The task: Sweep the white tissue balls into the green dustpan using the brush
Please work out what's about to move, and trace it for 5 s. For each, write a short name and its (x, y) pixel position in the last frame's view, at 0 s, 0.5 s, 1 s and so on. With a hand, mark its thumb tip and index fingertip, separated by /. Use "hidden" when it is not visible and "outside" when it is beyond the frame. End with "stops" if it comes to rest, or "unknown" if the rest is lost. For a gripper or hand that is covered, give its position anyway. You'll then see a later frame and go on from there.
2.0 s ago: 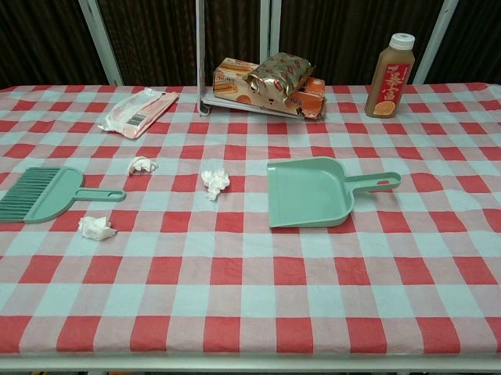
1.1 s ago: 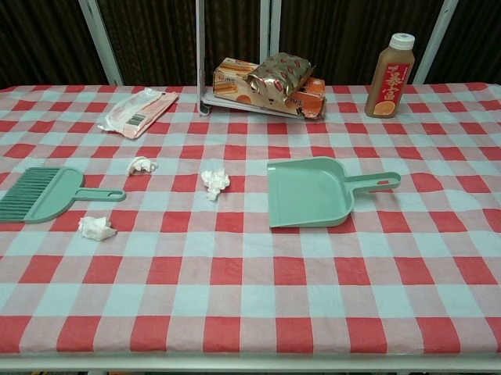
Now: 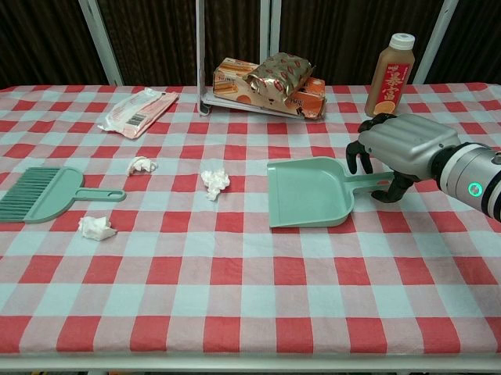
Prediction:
green hand brush: (49, 195) (49, 195) (49, 195) (49, 195) (49, 195) (49, 194) (50, 194) (53, 189) (74, 165) (98, 145) (124, 148)
green dustpan: (316, 191) (315, 196) (318, 175) (324, 148) (328, 149) (330, 152) (330, 157) (320, 172) (298, 176) (286, 180) (277, 188)
left robot hand: outside outside outside (63, 171)/(76, 138) (85, 197)/(95, 168) (86, 201)/(88, 179) (88, 201)/(87, 182) (91, 196)/(90, 180) (105, 162)/(103, 147) (124, 134)/(120, 120) (147, 134)/(145, 121)
right robot hand: (373, 195)/(353, 171) (372, 193)/(356, 174) (375, 176)/(360, 156) (384, 150)/(369, 130) (388, 150)/(372, 131) (390, 154)/(374, 135) (389, 159)/(374, 140) (378, 172)/(363, 154) (355, 175)/(340, 156) (343, 175)/(327, 158) (333, 180)/(318, 163)

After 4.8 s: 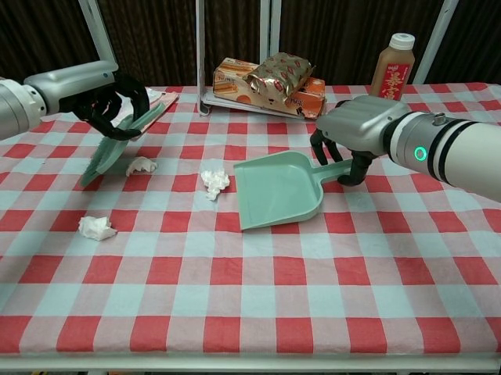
green hand brush: (114, 145) (138, 152) (168, 159) (188, 160) (186, 155) (202, 157) (212, 151) (169, 147) (106, 155) (90, 176) (140, 175)
green dustpan: (283, 188) (268, 188) (254, 184) (254, 187) (256, 188) (252, 189) (247, 188) (249, 188) (255, 190) (254, 197) (245, 202)
white tissue ball: (142, 165) (142, 165) (170, 170) (188, 172) (190, 172) (204, 180) (219, 186) (225, 186) (230, 187) (229, 193) (219, 198)
white tissue ball: (214, 183) (213, 182) (197, 180) (197, 180) (198, 180) (213, 188) (230, 195) (238, 195) (243, 197) (243, 203) (233, 207)
white tissue ball: (96, 228) (96, 228) (96, 228) (96, 228) (96, 228) (96, 228) (96, 228) (96, 228) (96, 228) (102, 228) (140, 222)
left robot hand: (139, 133)/(136, 119) (160, 136)/(157, 123) (189, 138)/(188, 127) (211, 141)/(210, 129) (205, 134)/(203, 122) (220, 133)/(218, 122) (229, 124)/(227, 113) (186, 122)/(183, 109) (124, 132)/(120, 118) (108, 151)/(100, 138) (157, 150)/(149, 137)
right robot hand: (340, 180)/(324, 163) (323, 180)/(308, 163) (309, 180)/(296, 163) (308, 183)/(294, 166) (310, 182)/(296, 165) (307, 182)/(293, 165) (303, 185)/(289, 167) (306, 185)/(292, 168) (311, 185)/(296, 168) (311, 189)/(296, 173) (302, 193)/(287, 177)

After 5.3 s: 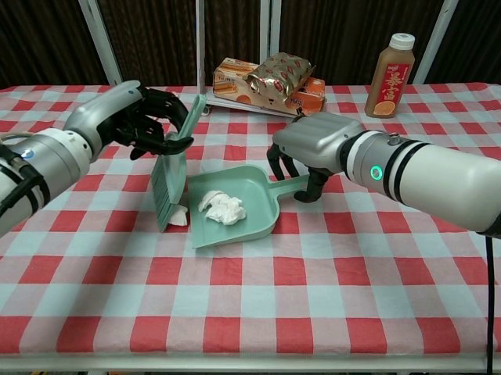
green hand brush: (173, 167) (196, 159) (164, 146) (186, 164) (214, 159) (192, 144) (128, 134) (78, 161) (80, 172) (102, 184) (102, 184)
green dustpan: (238, 204) (229, 205) (241, 205) (235, 204) (230, 198) (232, 191) (240, 187) (241, 191) stops
white tissue ball: (212, 200) (204, 201) (219, 200) (222, 197) (231, 186) (236, 178) (244, 174) stops
white tissue ball: (226, 210) (215, 212) (233, 209) (234, 211) (242, 210) (248, 204) (255, 200) stops
white tissue ball: (173, 215) (176, 209) (174, 208) (189, 210) (218, 205) (227, 196) (231, 190) (226, 195) stops
left robot hand: (192, 141)/(182, 129) (226, 130)/(217, 118) (182, 119)/(172, 106) (203, 138)/(194, 126) (232, 131)/(222, 119) (210, 116)/(200, 103) (145, 117)/(142, 101) (88, 153)/(101, 134) (77, 156)/(89, 115) (33, 126)/(47, 66) outside
right robot hand: (297, 196)/(281, 179) (285, 198)/(271, 181) (298, 191)/(283, 175) (292, 192)/(277, 176) (287, 190)/(273, 173) (289, 189)/(276, 170) (301, 186)/(287, 162) (340, 170)/(323, 127) (427, 125)/(407, 73) (499, 114)/(470, 47) outside

